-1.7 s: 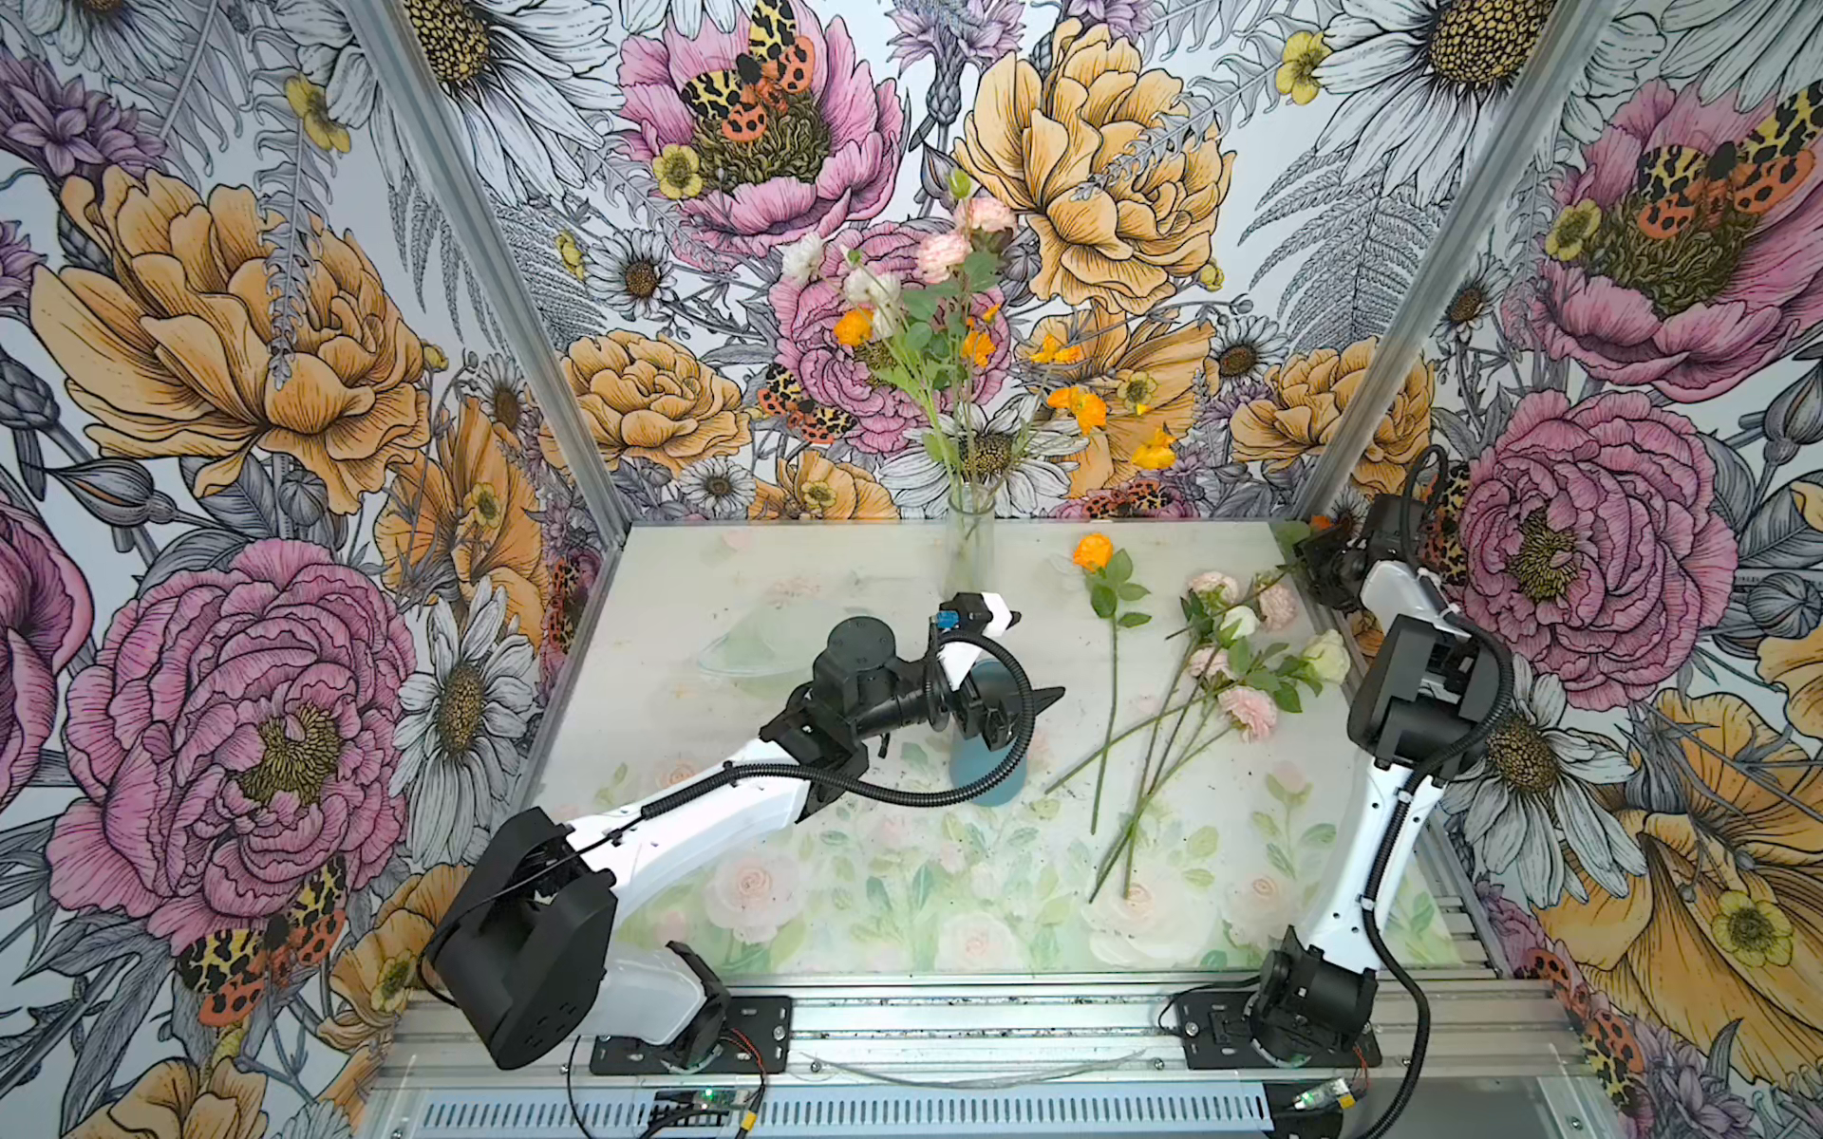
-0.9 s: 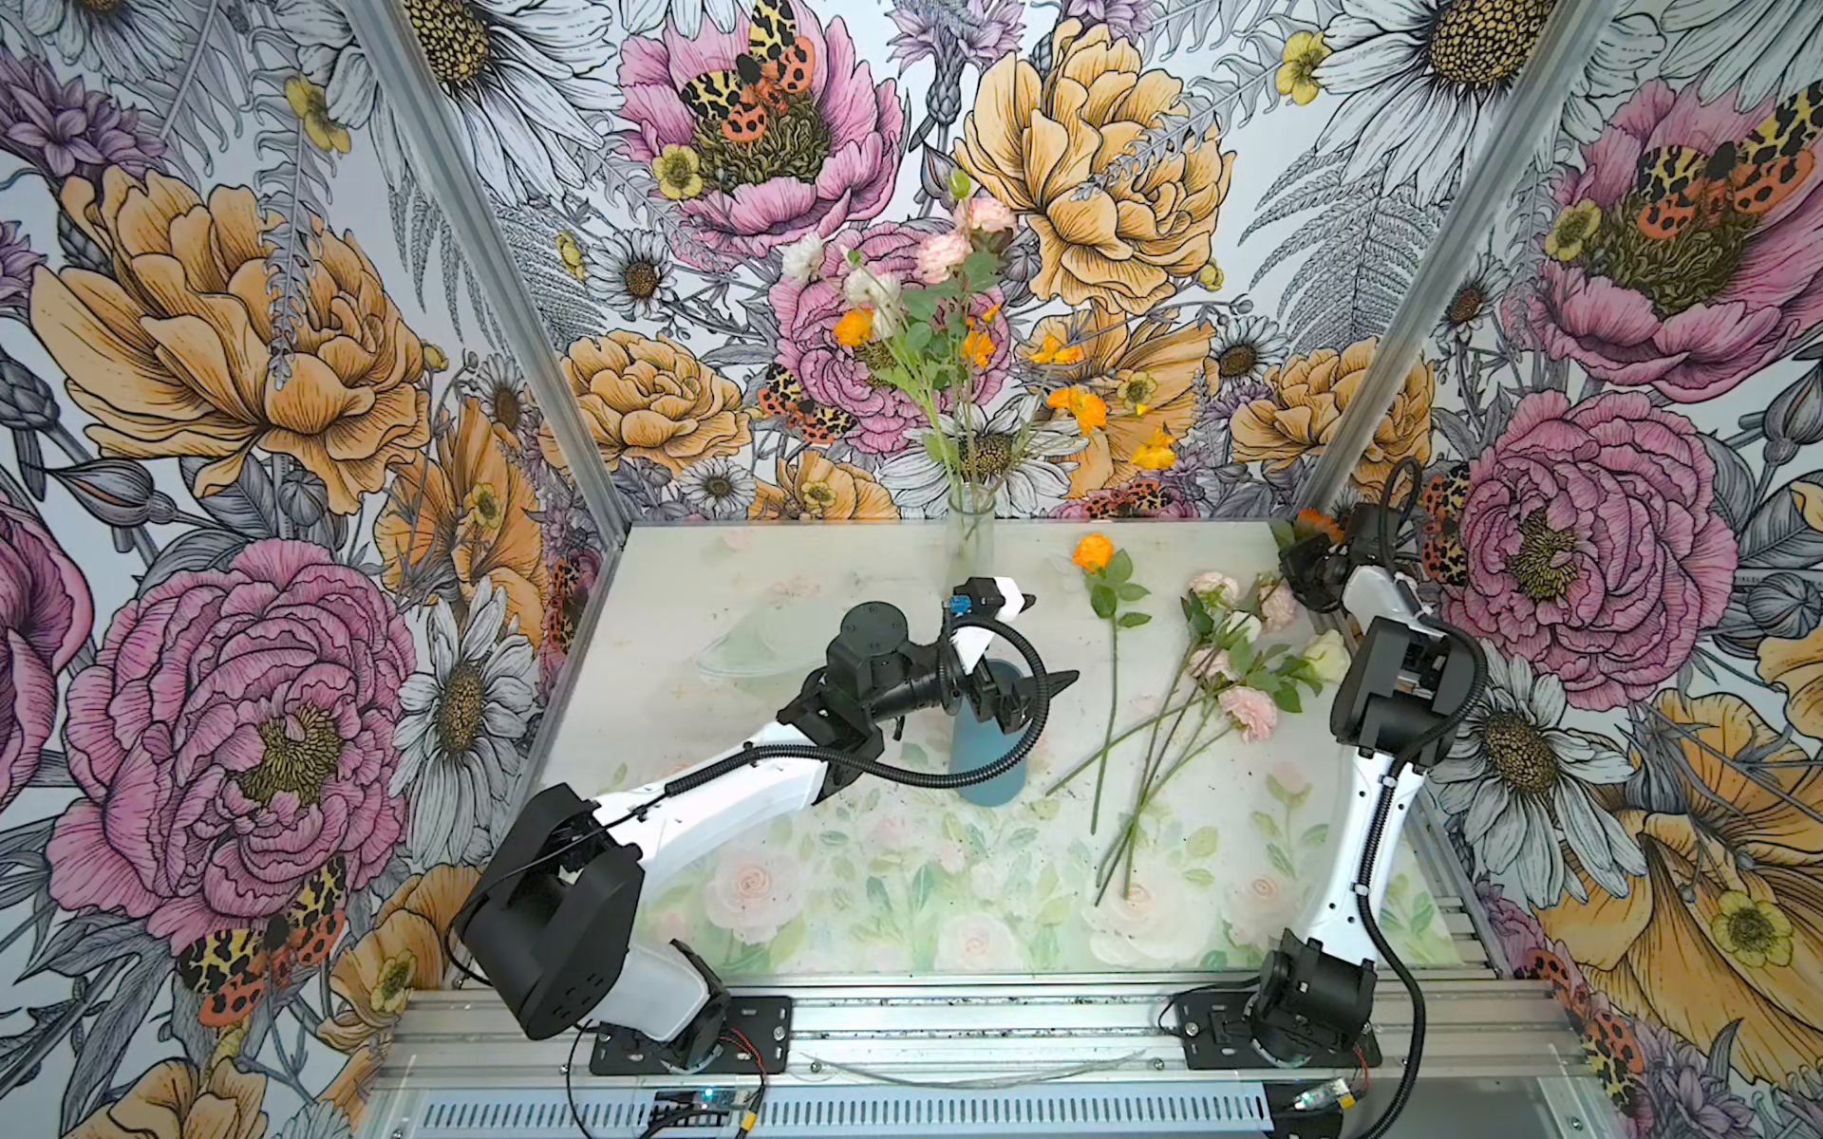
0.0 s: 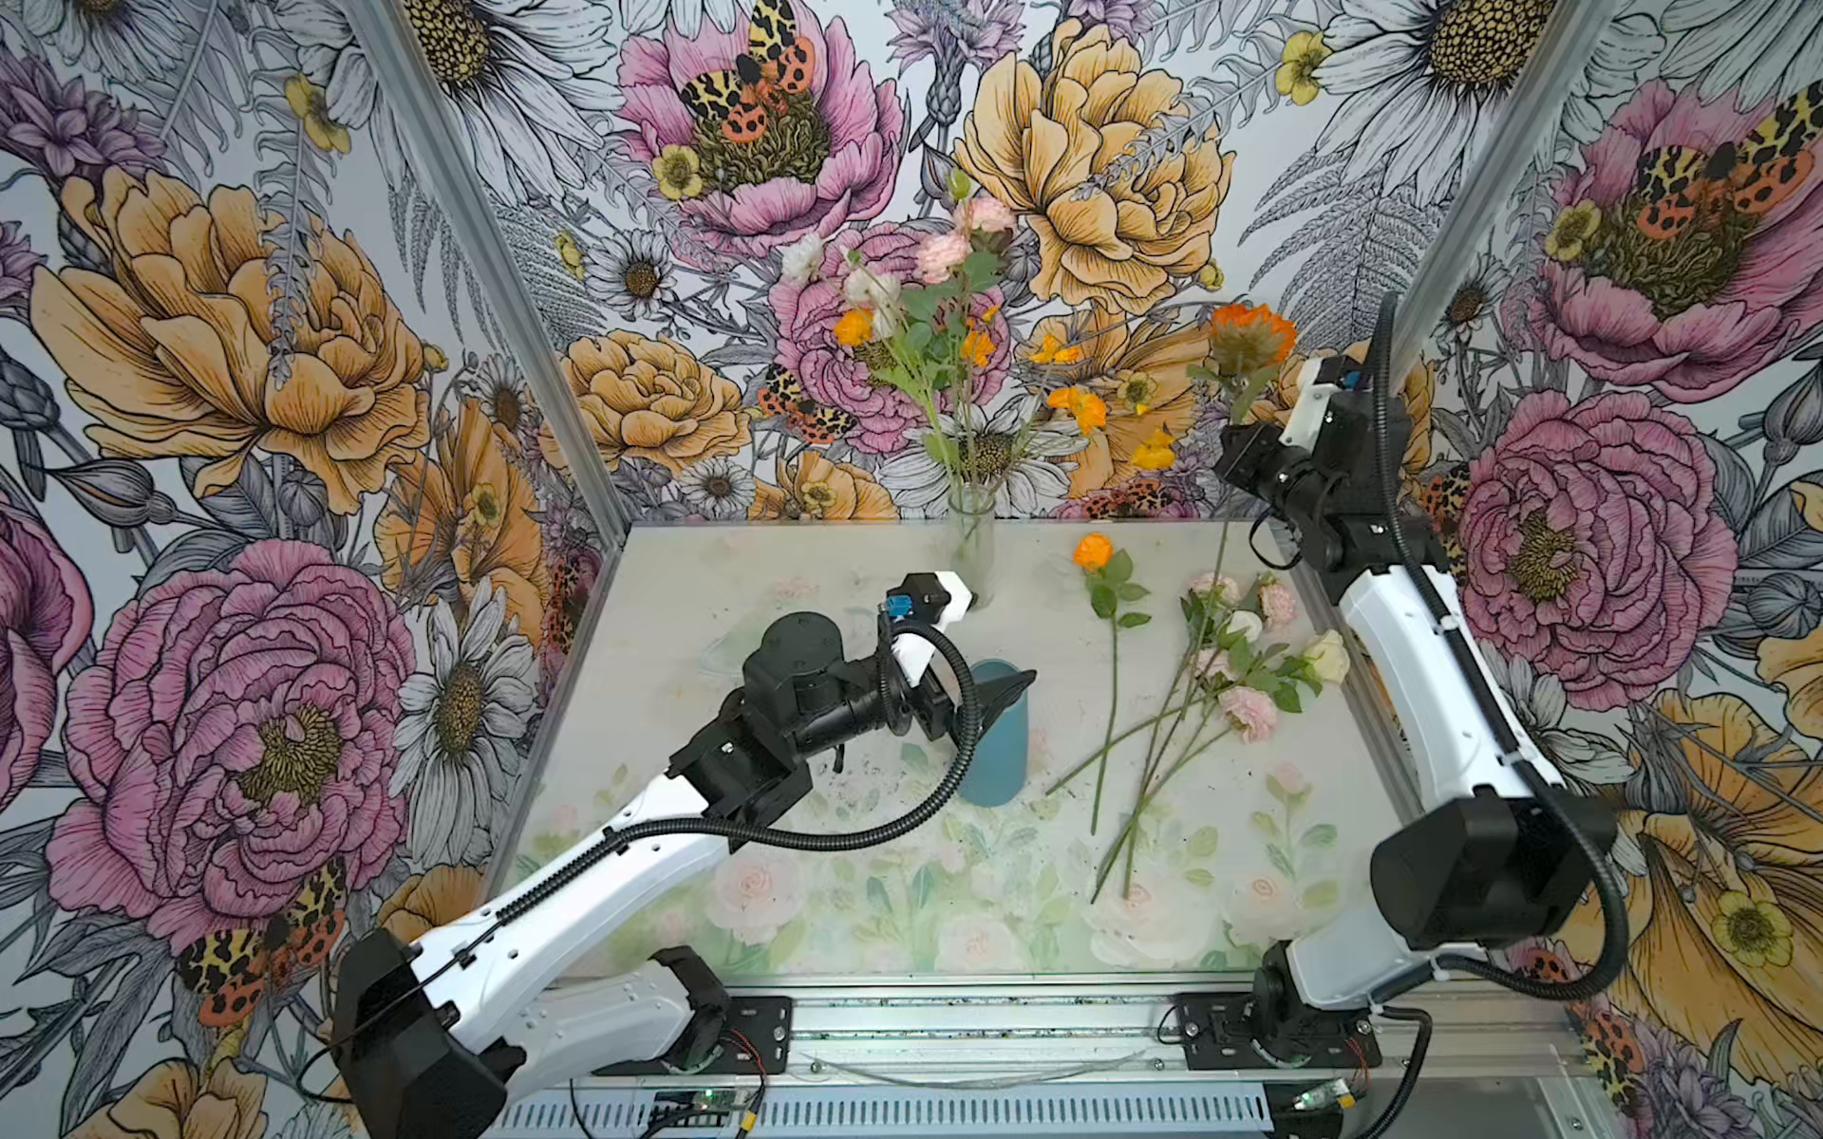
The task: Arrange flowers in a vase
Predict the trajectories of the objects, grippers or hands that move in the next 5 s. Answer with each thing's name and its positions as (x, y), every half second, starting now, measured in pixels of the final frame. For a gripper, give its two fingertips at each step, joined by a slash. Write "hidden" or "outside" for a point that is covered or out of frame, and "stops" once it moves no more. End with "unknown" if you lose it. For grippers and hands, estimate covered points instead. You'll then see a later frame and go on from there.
orange gerbera daisy: (1239, 461) (1099, 463) (1009, 417) (971, 475) (963, 553) (951, 584) stops
robot's left gripper: (977, 600)/(1032, 674) (926, 665)/(978, 717) (922, 686)/(974, 736) (921, 689)/(973, 739) (921, 699)/(973, 750) (925, 694)/(978, 745) (930, 680)/(984, 733) (973, 702)/(1023, 772) (1004, 730)/(1050, 803) stops
robot's right gripper: (1233, 431)/(1236, 433) (1103, 439)/(1106, 439) (1001, 392)/(1005, 391) (968, 445)/(972, 443) (956, 569)/(959, 567) (947, 580)/(980, 563) (991, 586)/(1048, 558) (1186, 627)/(1220, 654) (1163, 699)/(1184, 724) (1170, 708)/(1178, 718) (1173, 704)/(1174, 706)

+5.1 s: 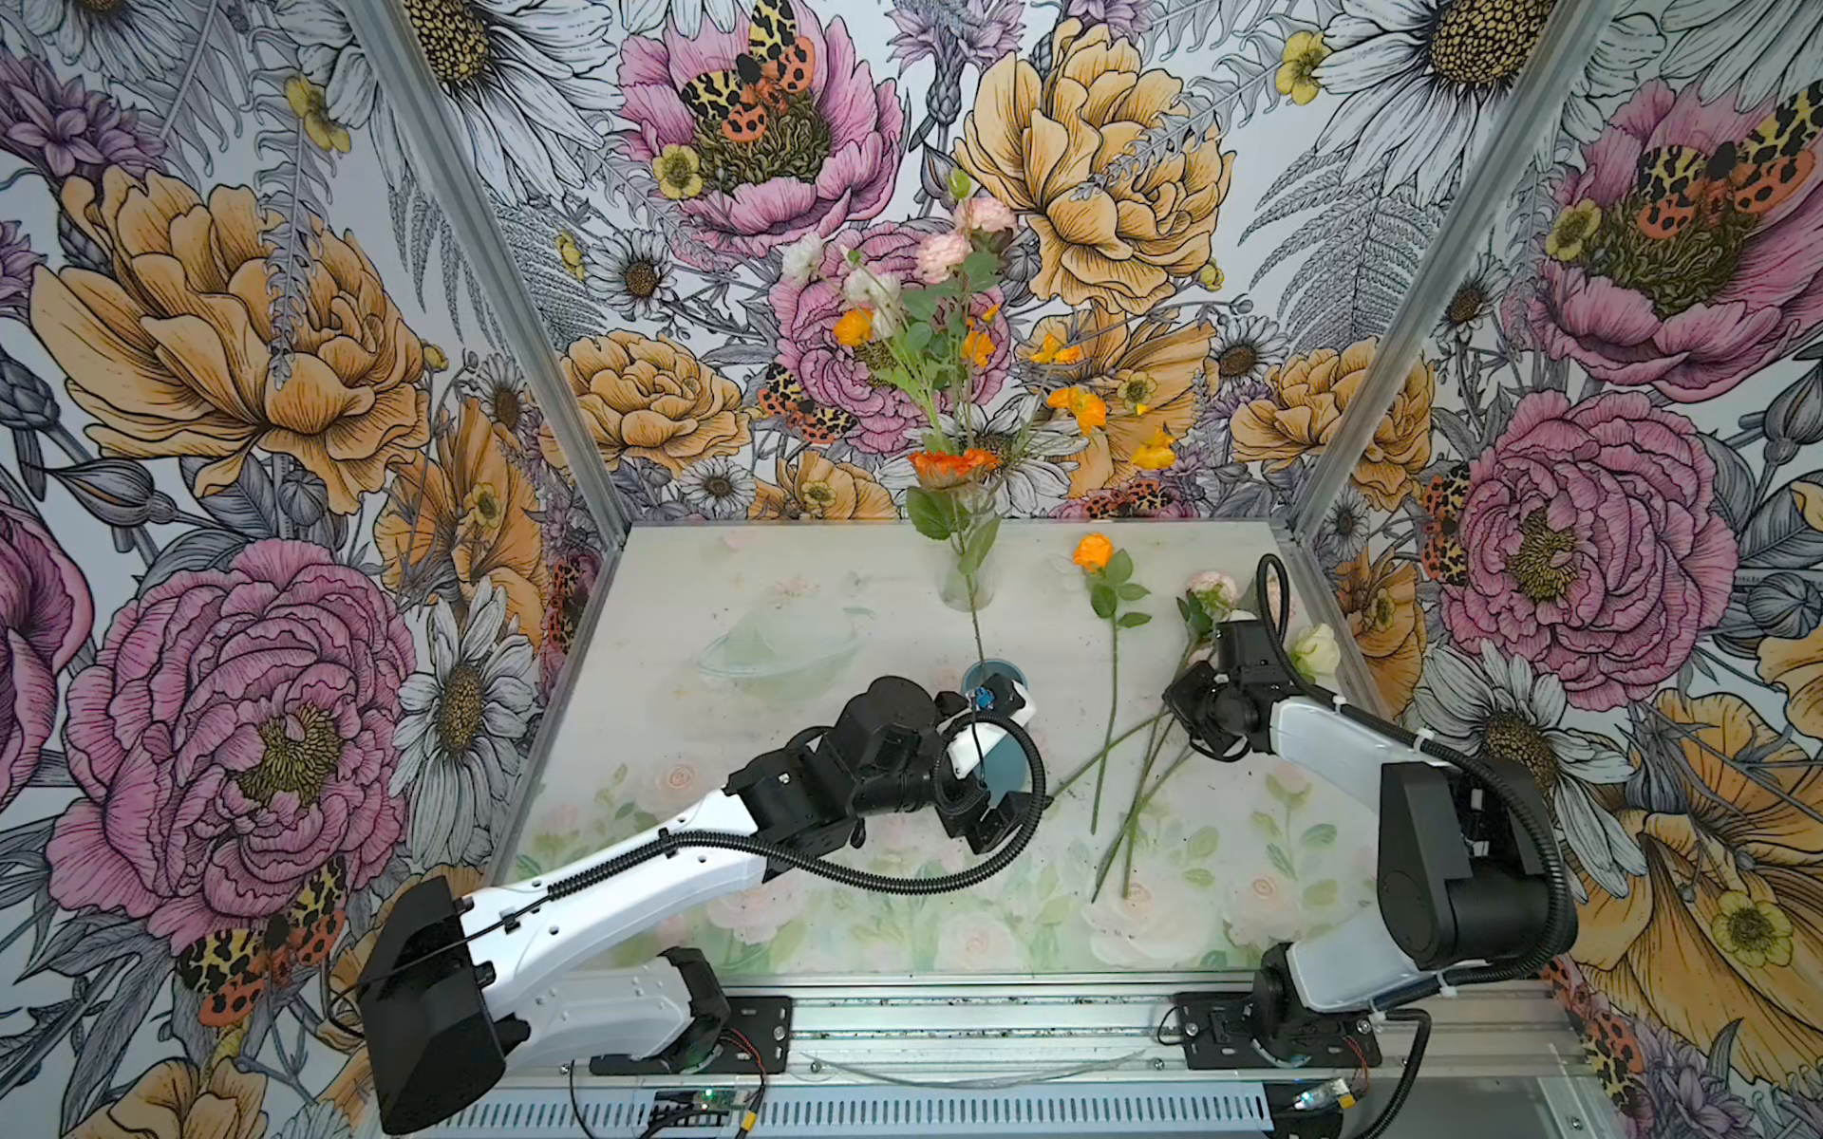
cream rose: (1202, 712) (1202, 712) (1200, 709) (1187, 684) (1161, 587) (1133, 479) (1113, 398) (1121, 425) (1094, 468) (1059, 516) (1033, 559)
robot's left gripper: (1003, 726)/(1048, 801) (1003, 727)/(1048, 802) (1002, 731)/(1046, 805) (1005, 736)/(1048, 811) (1000, 730)/(1046, 808) (915, 677)/(976, 725) (900, 695)/(963, 733) (894, 695)/(958, 730) (891, 701)/(954, 737) (892, 713)/(954, 748) (915, 727)/(973, 768)
robot's right gripper: (1171, 702)/(1176, 708) (1165, 700)/(1178, 717) (1162, 710)/(1167, 716) (1165, 701)/(1167, 703) (1163, 634)/(1165, 636) (1126, 491)/(1129, 491) (1032, 493)/(1035, 493) (1041, 503)/(1044, 503) (1036, 509)/(1039, 508) (1030, 560)/(1033, 560) (991, 621)/(997, 620)

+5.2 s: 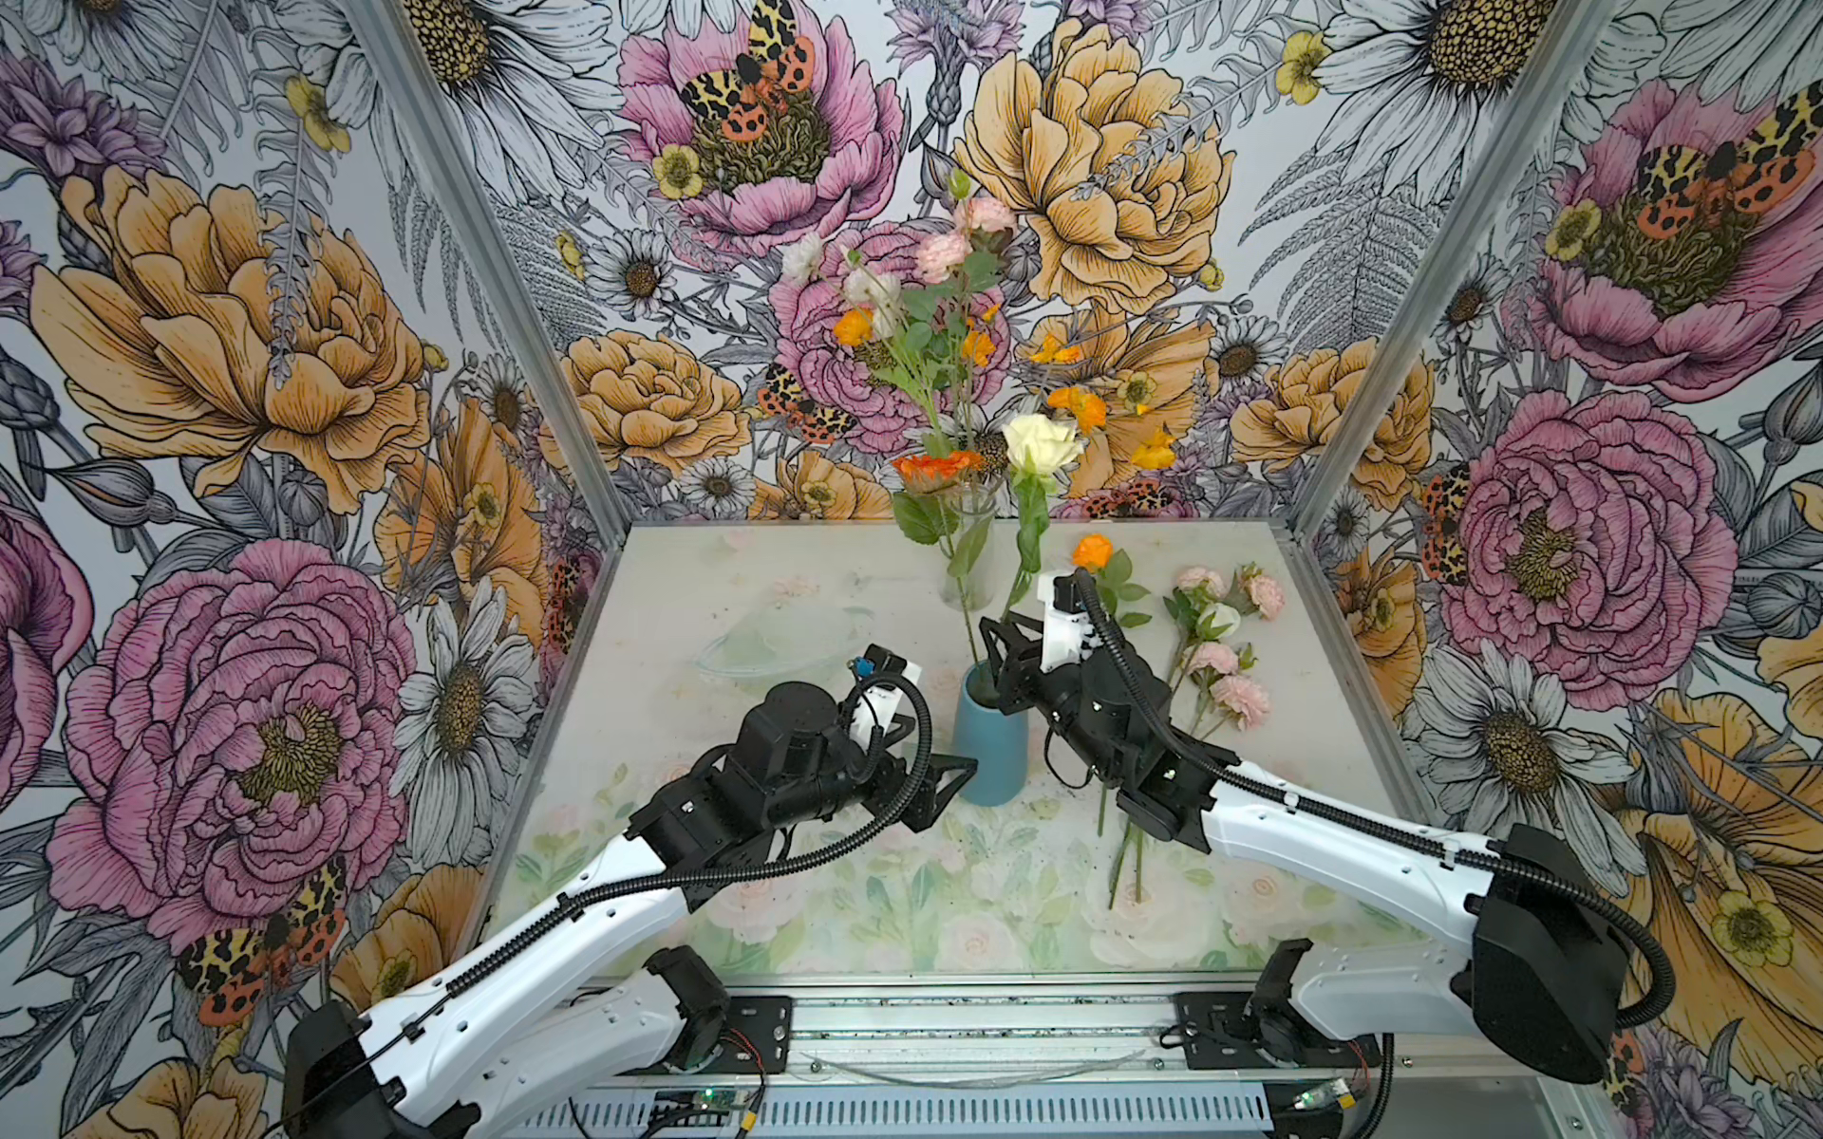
yellow-orange rose: (1114, 663) (1114, 663) (1114, 663) (1114, 663) (1112, 663) (1108, 663) (1202, 561) (1185, 478) (1025, 456) (995, 484) (963, 521)
robot's left gripper: (915, 725)/(974, 767) (933, 704)/(992, 756) (973, 705)/(1030, 776) (991, 705)/(1045, 777) (1003, 708)/(1054, 779) (1004, 704)/(1056, 776) (981, 707)/(1034, 794) (948, 716)/(1006, 796) (925, 730)/(984, 805) (928, 730)/(988, 801) (917, 722)/(979, 787)
robot's right gripper: (983, 622)/(1006, 617) (1036, 629)/(1075, 623) (1107, 673)/(1134, 679) (1101, 640)/(1120, 645) (1103, 642)/(1118, 645) (1114, 639)/(1117, 640) (1210, 544)/(1214, 545) (1173, 501)/(1177, 501) (1033, 478)/(1037, 477) (1053, 424)/(1058, 423) (980, 544)/(984, 542)

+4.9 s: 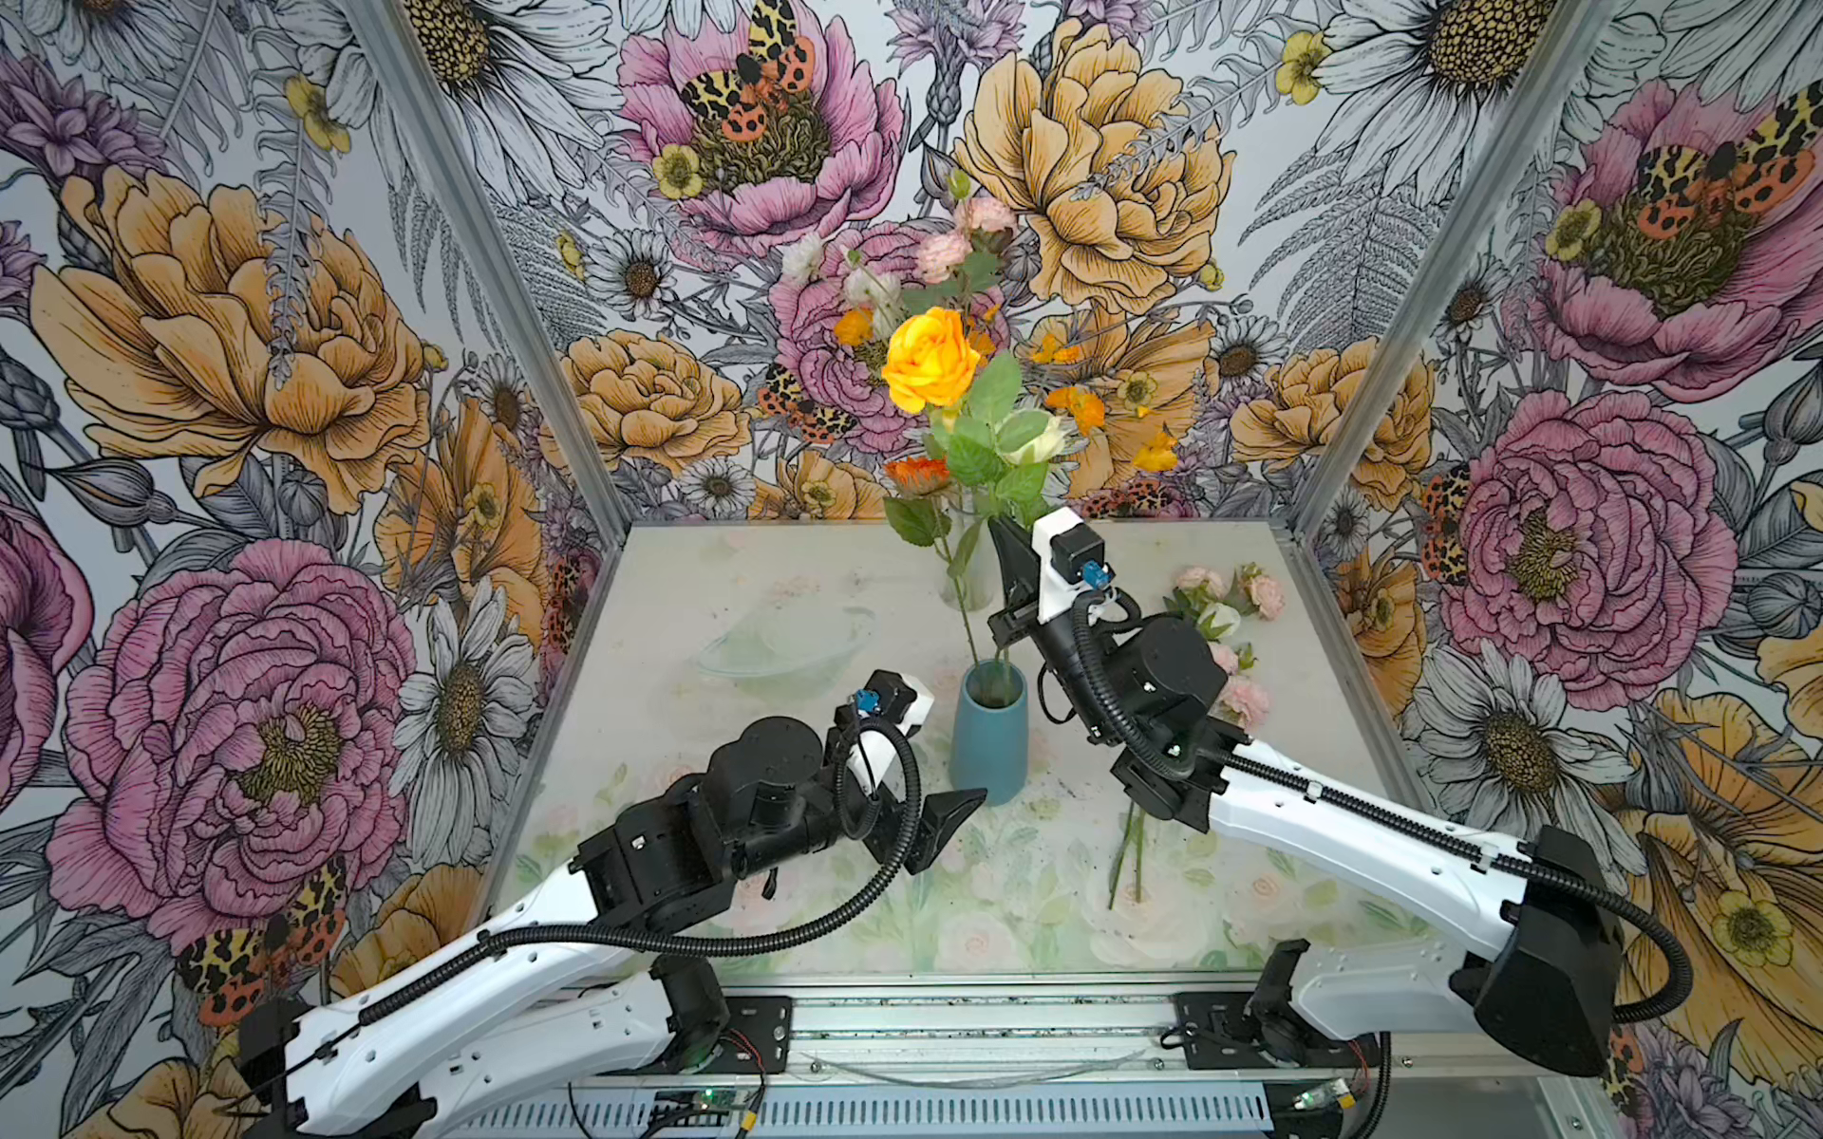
yellow-orange rose: (971, 507) (931, 578) (911, 601) stops
stem with two large pink blooms: (1191, 749) (1191, 749) (1191, 749) (1191, 749) (1190, 747) (1188, 741) (1188, 739) (1188, 744) (1189, 745) (1198, 732) (1220, 673)
robot's left gripper: (921, 725)/(982, 793) (908, 710)/(974, 764) (909, 708)/(975, 763) (988, 722)/(1042, 803) (1068, 764)/(1110, 850) (1069, 760)/(1112, 845) (1069, 758)/(1111, 843) (1071, 757)/(1112, 843) (1057, 760)/(1096, 846) (1043, 766)/(1080, 854) (1023, 765)/(1061, 856)
robot's right gripper: (993, 520)/(997, 518) (951, 599)/(954, 597) (942, 615)/(980, 589) (1154, 623)/(1196, 632) (1181, 704)/(1199, 717) (1171, 681)/(1173, 682) (1183, 664)/(1184, 665) (1184, 714)/(1206, 731) (1187, 732)/(1205, 747) (1207, 702)/(1210, 704) (1219, 640)/(1223, 641)

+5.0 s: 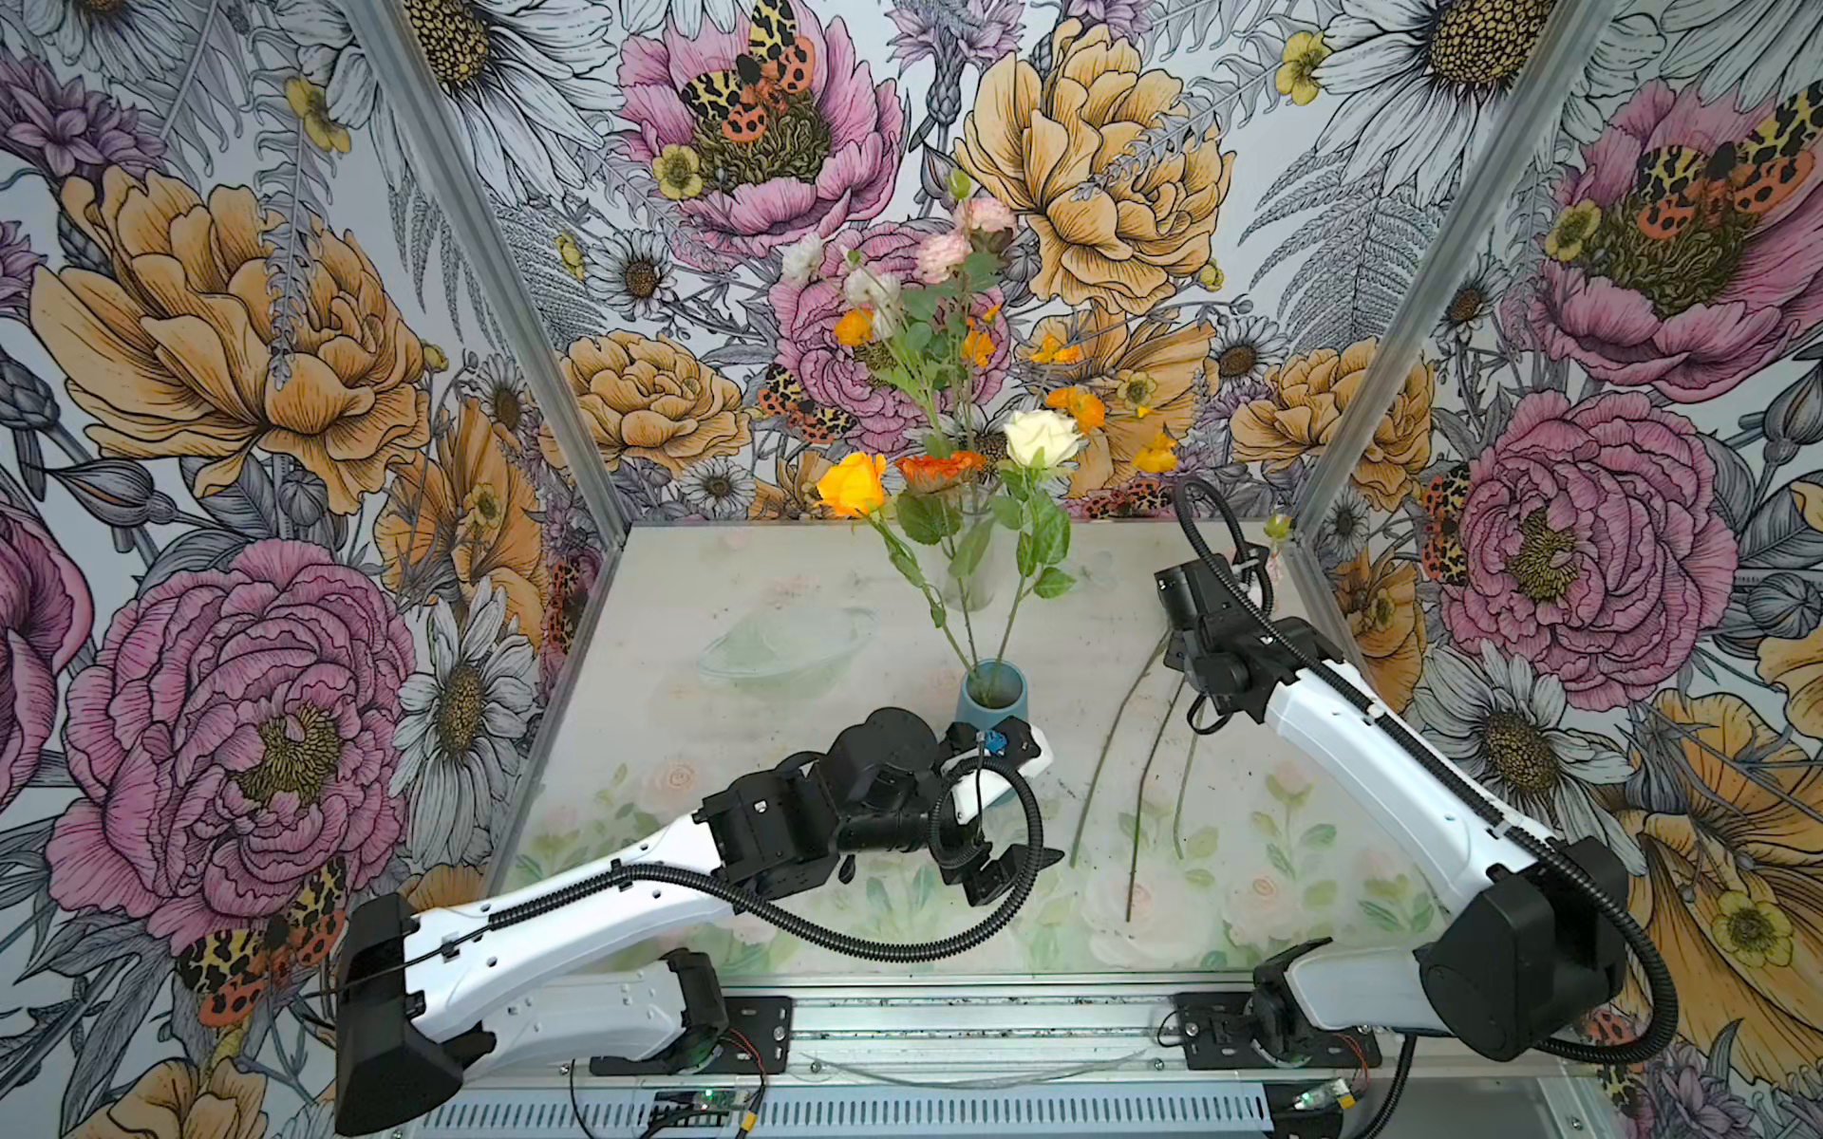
stem with two large pink blooms: (1222, 669) (1253, 441) (1044, 468) (1021, 523) (1000, 595) (1001, 626) (1020, 623) (1038, 620) stops
robot's left gripper: (1019, 762)/(1057, 853) (916, 687)/(974, 752) (899, 695)/(961, 740) (897, 699)/(958, 746) (893, 709)/(953, 756) (893, 711)/(953, 759) (901, 714)/(960, 762) (897, 712)/(955, 764) (910, 709)/(968, 763) (999, 754)/(1037, 840) (1005, 751)/(1043, 837)
robot's right gripper: (1219, 639)/(1223, 640) (1201, 472)/(1206, 472) (1030, 479)/(1034, 479) (1005, 521)/(1009, 520) (996, 598)/(999, 597) (992, 604)/(1013, 598) (1020, 613)/(1079, 596) (971, 681)/(1034, 654) (1042, 713)/(1109, 693) (1168, 718)/(1210, 739) (1164, 676)/(1191, 690)

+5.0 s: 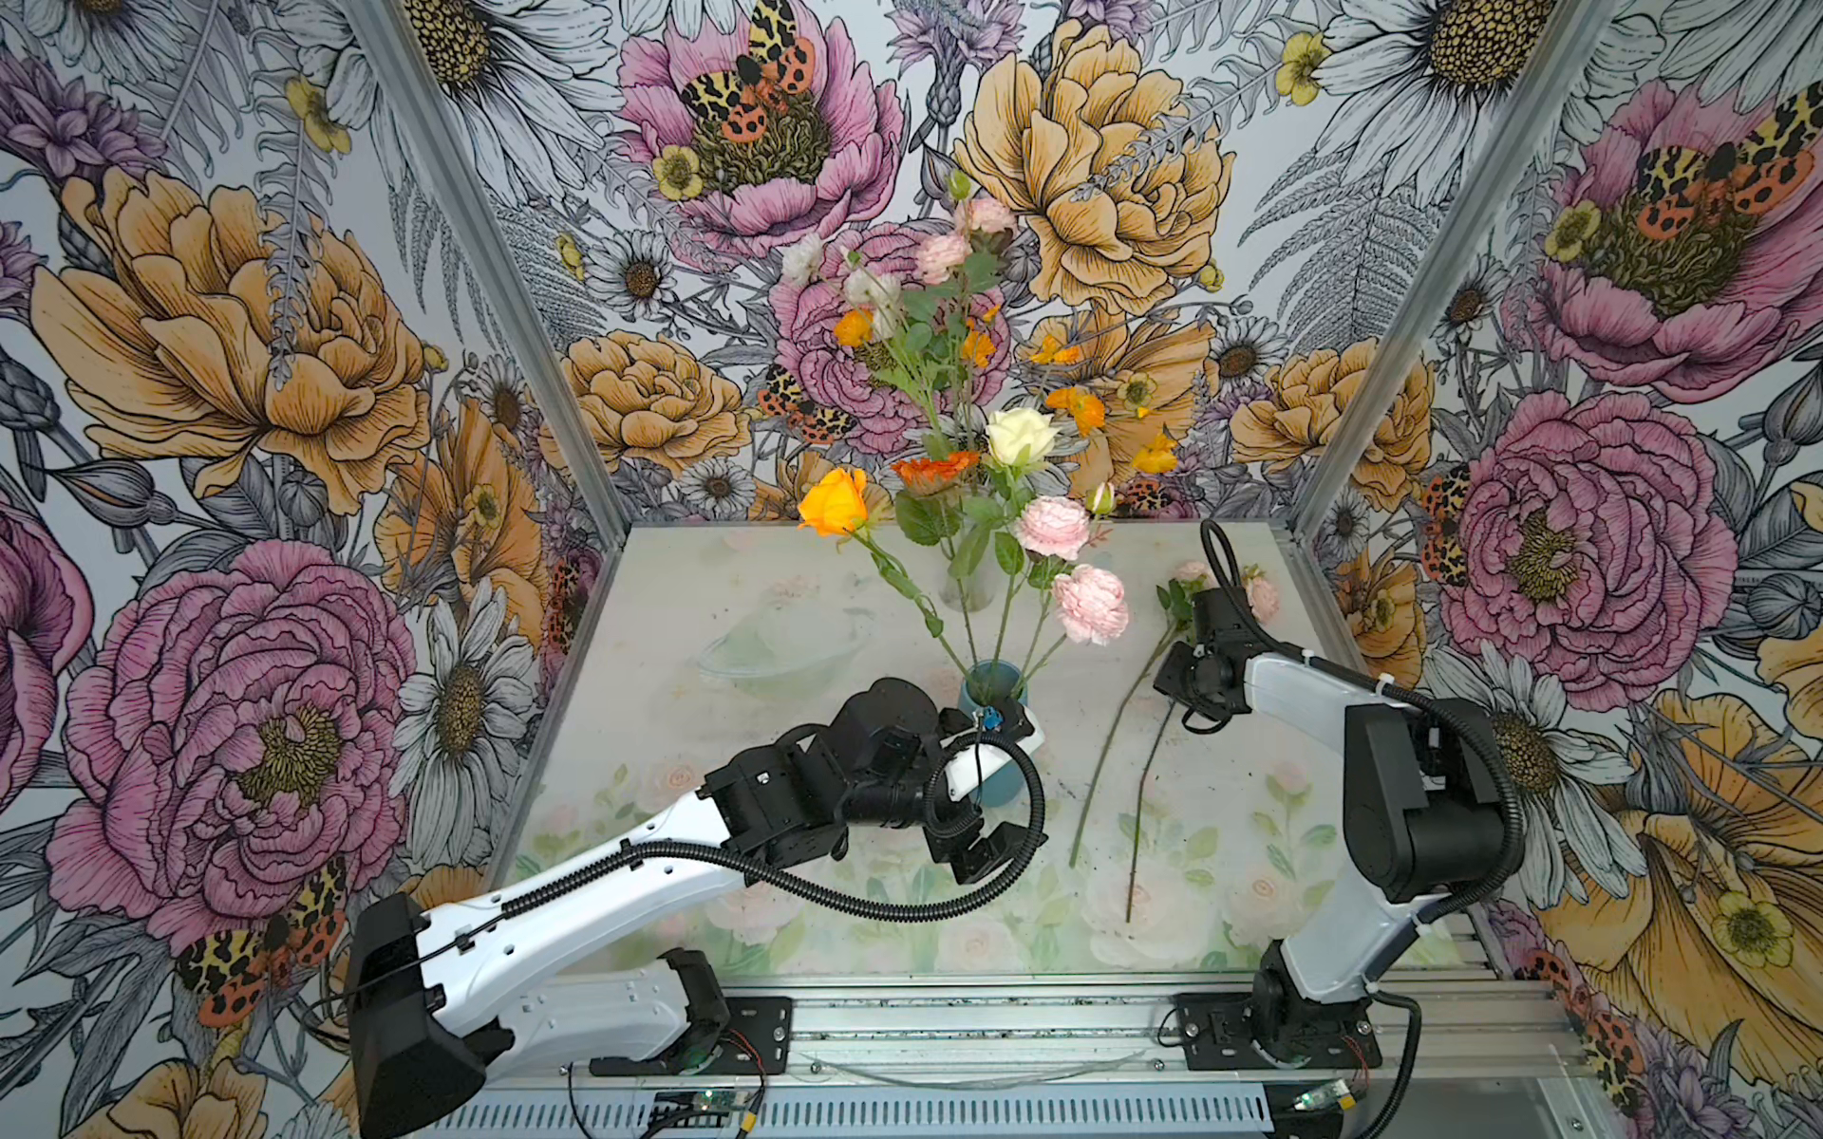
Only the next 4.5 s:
white rosebud: (1168, 752) (1166, 748) (1225, 669) (1306, 493) (1161, 407) (1066, 444) (1020, 519) (991, 607) (1020, 649) (1051, 652)
robot's left gripper: (1004, 753)/(1042, 838) (1007, 736)/(1045, 822) (980, 724)/(1021, 816) (938, 717)/(989, 795) (918, 706)/(975, 779) stops
robot's right gripper: (1163, 678)/(1193, 694) (1175, 683)/(1178, 684) (1243, 603)/(1246, 604) (1302, 454)/(1306, 454) (1157, 370)/(1160, 368) (1014, 412)/(1017, 410) (987, 463)/(990, 460) (977, 586)/(980, 583) (979, 607)/(1028, 569) (1068, 590)/(1134, 558)

